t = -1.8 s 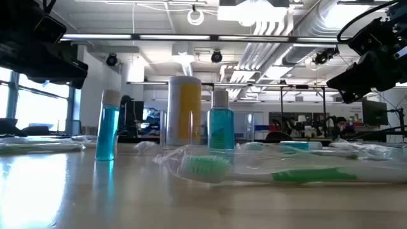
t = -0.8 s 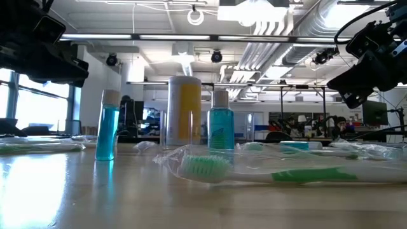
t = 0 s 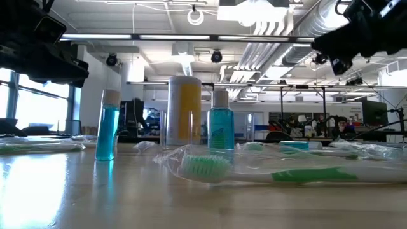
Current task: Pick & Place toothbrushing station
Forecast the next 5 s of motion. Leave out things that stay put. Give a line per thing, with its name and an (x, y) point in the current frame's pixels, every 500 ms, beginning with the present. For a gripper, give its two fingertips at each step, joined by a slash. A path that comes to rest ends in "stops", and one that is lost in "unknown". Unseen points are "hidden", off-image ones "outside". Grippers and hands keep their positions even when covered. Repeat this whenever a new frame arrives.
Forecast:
small blue mouthwash bottle: (221, 125) (221, 125) (221, 125) (221, 125) (221, 125) (220, 125) (219, 125) (218, 125) (213, 104) (208, 82) (207, 100)
robot's right gripper: (313, 40)/(311, 44) (270, 11)/(263, 27) (226, 33)/(226, 47) (219, 67)/(220, 82) (216, 82)/(217, 97) (219, 100)/(219, 116) (212, 107)/(212, 124) (212, 112)/(212, 118) (197, 54)/(198, 58) (204, 69)/(205, 71) (202, 95)/(204, 96)

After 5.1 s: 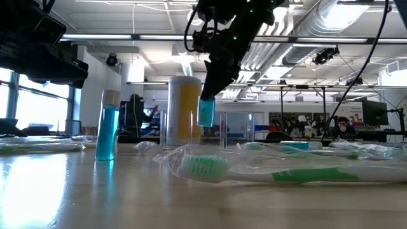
small blue mouthwash bottle: (207, 107) (207, 127) (204, 126) (212, 127) stops
wrapped green toothbrush: (297, 151) (297, 151) (297, 151) (297, 151) (297, 151) (297, 151) (297, 151) (297, 151) (297, 151) (299, 150) (295, 114)
robot's right gripper: (202, 99)/(204, 100) (202, 121)/(204, 121) (201, 124)/(203, 125) (202, 127)/(206, 128) (201, 110)/(206, 112) (228, 73)/(230, 78) (280, 101)/(275, 104) (285, 140)/(281, 139) (287, 165)/(280, 161) (288, 168)/(287, 168) (280, 117)/(280, 117)

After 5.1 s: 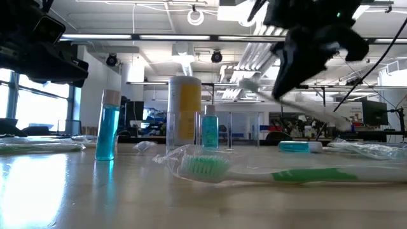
wrapped green toothbrush: (294, 105) (264, 57) (246, 36) (239, 73) (236, 77) (233, 94) (234, 105) (234, 107) (233, 111) (235, 116) (235, 116)
robot's left gripper: (81, 80)/(81, 80) (82, 80)/(82, 80) (82, 80)/(82, 80) (82, 80)/(82, 80) (84, 80)/(84, 80) (85, 78)/(85, 78) (85, 78)/(85, 78) (85, 78)/(85, 78) (85, 78)/(85, 78) (83, 77)/(83, 77) (94, 71)/(89, 69)
robot's right gripper: (274, 97)/(274, 97) (252, 41)/(252, 41) (248, 20)/(248, 20) (237, 60)/(238, 60) (235, 71)/(235, 71) (229, 83)/(229, 83) (230, 93)/(230, 93) (230, 97)/(230, 97) (229, 96)/(231, 99) (228, 86)/(232, 90) (242, 62)/(245, 65)

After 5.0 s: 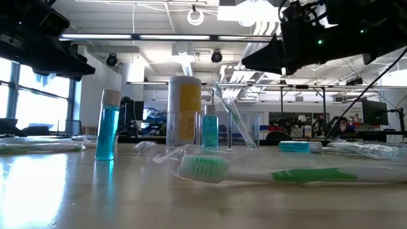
robot's left gripper: (94, 71)/(89, 69) (106, 75)/(101, 73) (100, 59)/(93, 58) (98, 87)/(91, 86) (121, 90)/(119, 88) (116, 100)/(114, 98) (111, 121)/(106, 121) (107, 128)/(102, 129) (104, 130)/(101, 132) (102, 141)/(98, 143) (101, 143)/(100, 143)
robot's right gripper: (242, 62)/(245, 65) (247, 51)/(249, 56) (248, 48)/(248, 55) (252, 45)/(248, 54) (253, 48)/(249, 57) (253, 49)/(249, 57) (254, 54)/(251, 62) stops

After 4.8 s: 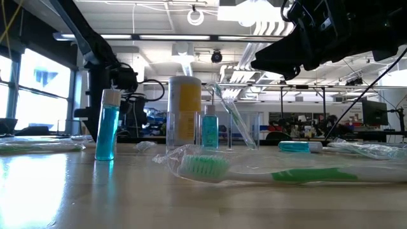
wrapped purple toothbrush: (88, 140) (91, 137) (104, 91) (120, 51) (147, 41) (172, 65) (182, 82) (184, 93) (185, 102) (183, 104) (180, 107)
robot's left gripper: (101, 142)/(98, 143) (102, 140)/(102, 141) (105, 106)/(104, 107) (140, 22)/(140, 22) (151, 18)/(151, 17) (178, 50)/(179, 49) (187, 72)/(187, 71) (189, 80)/(189, 79) (194, 88)/(194, 87) (192, 94)/(195, 89) (193, 90)/(196, 84)

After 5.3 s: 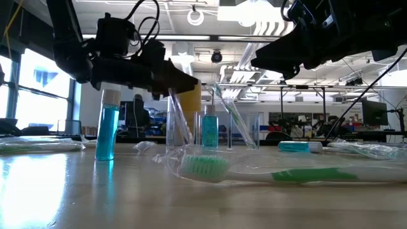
robot's left gripper: (194, 86)/(197, 81) (203, 74)/(207, 72) (200, 80)/(205, 81) (201, 77)/(205, 79) (199, 56)/(203, 59) (182, 40)/(182, 42) (148, 62)/(144, 62) stops
robot's right gripper: (255, 54)/(251, 62) (255, 54)/(251, 63) (256, 56)/(252, 64) (256, 57)/(252, 65) (257, 60)/(252, 68) (261, 77)/(256, 83) (263, 98)/(262, 99) (269, 96)/(271, 97) (286, 104)/(291, 106) (288, 119)/(298, 124) (294, 130)/(303, 134)

